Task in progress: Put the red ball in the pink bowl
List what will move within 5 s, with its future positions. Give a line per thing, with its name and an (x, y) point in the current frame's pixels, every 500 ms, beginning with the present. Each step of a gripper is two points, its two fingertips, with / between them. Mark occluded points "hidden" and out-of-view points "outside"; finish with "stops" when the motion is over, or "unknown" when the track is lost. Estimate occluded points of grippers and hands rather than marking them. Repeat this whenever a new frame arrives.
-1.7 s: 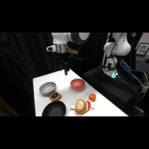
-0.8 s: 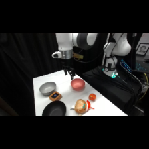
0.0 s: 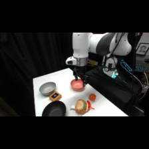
red ball: (92, 97) (92, 97) (92, 97) (92, 97) (92, 97) (92, 97) (92, 97) (92, 97) (92, 96) (93, 94) (94, 90)
black robot gripper: (76, 81)/(84, 87) (82, 84)/(89, 91) (86, 86)/(94, 93) (88, 89)/(96, 96) (89, 92)/(97, 98) (90, 94)/(97, 100) (90, 95)/(97, 101) (90, 96)/(94, 99) (91, 95)/(94, 97) (91, 93)/(94, 96) (92, 89)/(95, 91)

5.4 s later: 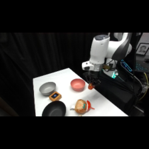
red ball: (91, 86) (87, 82) (83, 80) (79, 78) (76, 77) (76, 79) (76, 81) (76, 83) (77, 84) (77, 85) (77, 85)
black robot gripper: (90, 85)/(92, 87) (85, 81)/(88, 83) (82, 79)/(84, 81) (78, 77)/(80, 79) (75, 76)/(76, 78) (75, 78)/(77, 80) (75, 80)/(77, 82) (76, 80)/(77, 83) (76, 80)/(78, 84) (76, 79)/(79, 83) (75, 75)/(78, 79)

